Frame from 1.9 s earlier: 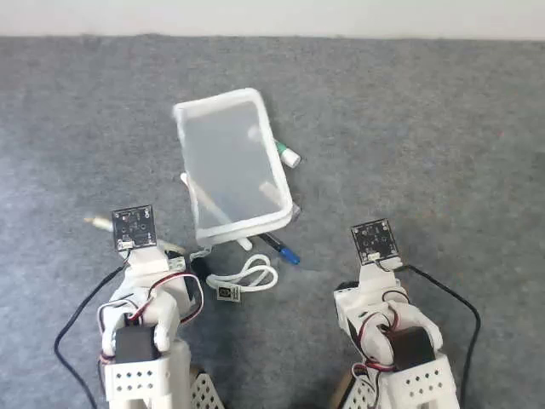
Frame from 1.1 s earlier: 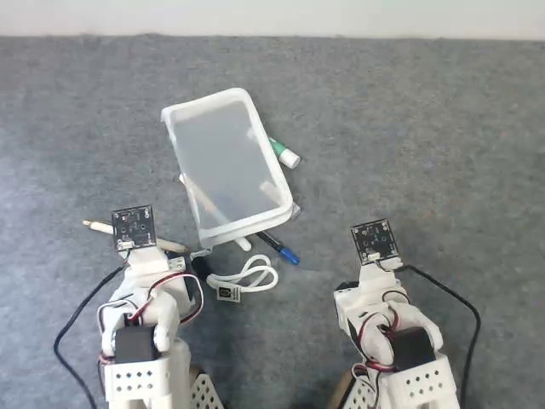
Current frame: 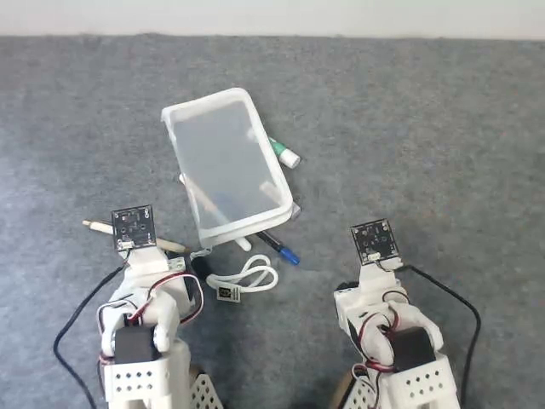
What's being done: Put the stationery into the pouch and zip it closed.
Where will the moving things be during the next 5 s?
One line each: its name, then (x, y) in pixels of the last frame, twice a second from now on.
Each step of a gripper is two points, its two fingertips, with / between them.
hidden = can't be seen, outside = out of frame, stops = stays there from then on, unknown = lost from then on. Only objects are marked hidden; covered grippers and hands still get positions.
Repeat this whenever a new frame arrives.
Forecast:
left gripper: (160, 255)/(169, 252) (176, 243)/(186, 240) (163, 256)/(173, 256) (147, 257)/(157, 257) (147, 257)/(157, 257) (136, 259)/(145, 258) (134, 259)/(143, 258) (118, 262)/(127, 260) (109, 264)/(119, 261) (103, 265)/(112, 262) (98, 267)/(107, 263)
right gripper: (344, 285)/(353, 282) (344, 285)/(353, 282) (345, 282)/(354, 279) (354, 248)/(364, 247) (354, 218)/(363, 214) (334, 214)/(343, 207) (298, 216)/(308, 206) (256, 223)/(266, 210) (241, 239)/(251, 223) (232, 258)/(244, 238) (227, 276)/(240, 252)

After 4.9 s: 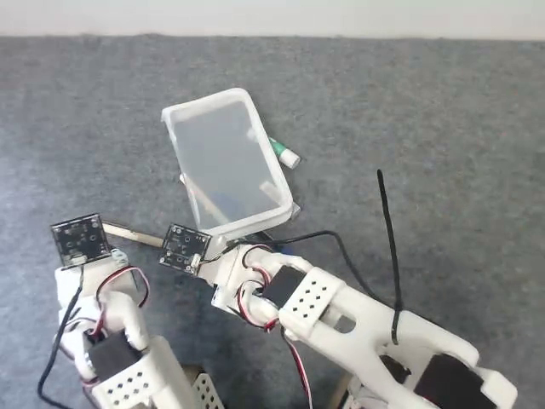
translucent white zipper pouch: (227, 166) (227, 166) (227, 165) (229, 160) (230, 156) (235, 150) (240, 146) (246, 141) stops
white coiled pull cord: hidden hidden hidden (269, 260) (277, 250) (294, 240) (310, 236) (325, 233) (324, 237) (323, 240) (322, 244)
green and white glue stick: (274, 147) (274, 147) (274, 147) (275, 147) (276, 145) (279, 142) (282, 139) (284, 135) stops
right gripper: (225, 273)/(238, 251) (235, 285)/(248, 260) (240, 279)/(245, 268) (261, 264)/(267, 256) (272, 251)/(279, 244) (288, 241)/(296, 234) (303, 235)/(311, 228) (317, 230)/(325, 224) (311, 228)/(319, 222) (305, 226)/(313, 220) (299, 224)/(307, 218)

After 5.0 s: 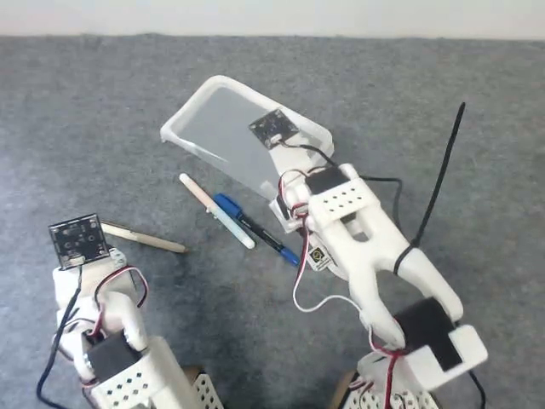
translucent white zipper pouch: (246, 141) (240, 136) (238, 135) (240, 138) (239, 139) (238, 139) (238, 139) (238, 139) (238, 139) (239, 141) (241, 150)
white coiled pull cord: (322, 244) (319, 242) (317, 242) (325, 245) (326, 245) (324, 244) (324, 244) (324, 244) (322, 244) (318, 244) (303, 240)
right gripper: (299, 224)/(307, 218) (293, 216)/(302, 210) (289, 215)/(301, 206) (289, 223)/(307, 209) (291, 231)/(313, 215) (293, 237)/(316, 219) (293, 238)/(316, 221) (295, 238)/(313, 224) (299, 236)/(308, 228) (300, 237)/(308, 229) (290, 234)/(297, 226)

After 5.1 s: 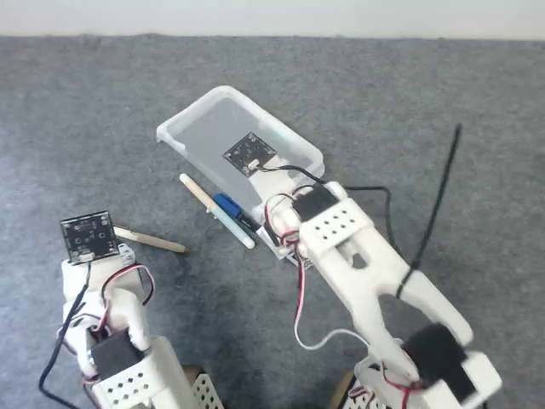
translucent white zipper pouch: (241, 153) (242, 157) (247, 163) (247, 162) (244, 160) (243, 163) (244, 167) (247, 172) (246, 179) (245, 188) (241, 189)
white coiled pull cord: (300, 239) (302, 240) (305, 243) (296, 241) (277, 207) (268, 200) (265, 206) (267, 218) (266, 230) (268, 243) (272, 248)
left gripper: (104, 261)/(114, 257) (105, 254)/(123, 250) (106, 233)/(147, 224) (128, 204)/(182, 198) (130, 186)/(187, 176) (149, 185)/(205, 183) (166, 186)/(222, 190) (169, 189)/(226, 190) (167, 192)/(225, 193) (169, 196)/(230, 198) (178, 199)/(230, 204)
right gripper: (287, 233)/(295, 226) (285, 233)/(292, 226) (280, 228)/(288, 220) (268, 221)/(275, 213) (251, 188)/(260, 179) (242, 183)/(250, 173) (239, 190)/(246, 180) (240, 200)/(247, 190) (236, 210)/(244, 200) (233, 221)/(241, 209) (236, 223)/(243, 211)

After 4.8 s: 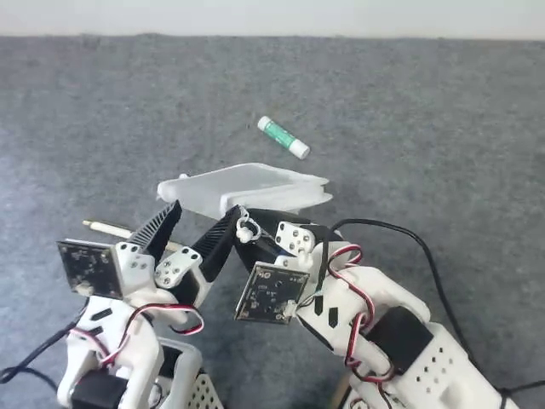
translucent white zipper pouch: (244, 191) (238, 186) (233, 180) (229, 178) (225, 177) (219, 176) (208, 176) (200, 174) (200, 173) (204, 171) (215, 171)
white coiled pull cord: (274, 249) (269, 247) (264, 246) (265, 241) (271, 233) (278, 227) (290, 218) (302, 202) (313, 191) (322, 184) (326, 181)
left gripper: (178, 199)/(238, 205) (178, 198)/(216, 202) (178, 197)/(194, 198) (173, 196)/(180, 197) (164, 195)/(171, 196) (152, 195)/(159, 196) (135, 196)/(142, 196) (125, 197)/(132, 197) (124, 197)/(131, 197) (125, 197)/(138, 195) (132, 198)/(161, 194)
right gripper: (238, 222)/(244, 210) (233, 224)/(240, 213) (229, 226)/(235, 215) (230, 224)/(236, 213) (235, 219)/(241, 208) (243, 214)/(251, 203) (259, 204)/(267, 193) (274, 187)/(284, 176) (285, 176)/(296, 165) (295, 169)/(307, 159) (301, 167)/(312, 156)

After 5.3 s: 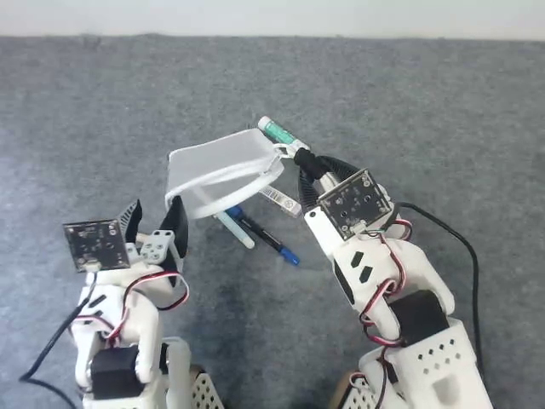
translucent white zipper pouch: (222, 172) (217, 170) (211, 167) (204, 169) (197, 172) (190, 176) (182, 177) (181, 176) (163, 178) (149, 179) (137, 181)
white coiled pull cord: (327, 181) (324, 182) (321, 184) (310, 193) (294, 207) (279, 221) (273, 221) (272, 221) (261, 216) (251, 214) (243, 219)
left gripper: (139, 199)/(178, 195) (140, 198)/(166, 194) (141, 196)/(155, 193) (137, 195)/(145, 193) (130, 195)/(138, 193) (122, 195)/(130, 193) (115, 196)/(123, 193) (114, 196)/(122, 193) (100, 200)/(107, 197) (87, 203)/(95, 200) (77, 205)/(84, 202)
right gripper: (301, 166)/(313, 156) (299, 169)/(310, 159) (297, 171)/(308, 162) (293, 174)/(308, 163) (288, 176)/(309, 164) (283, 178)/(310, 164) (281, 186)/(311, 169) (278, 193)/(308, 173) (268, 198)/(296, 177) (267, 200)/(291, 178) (267, 204)/(289, 183)

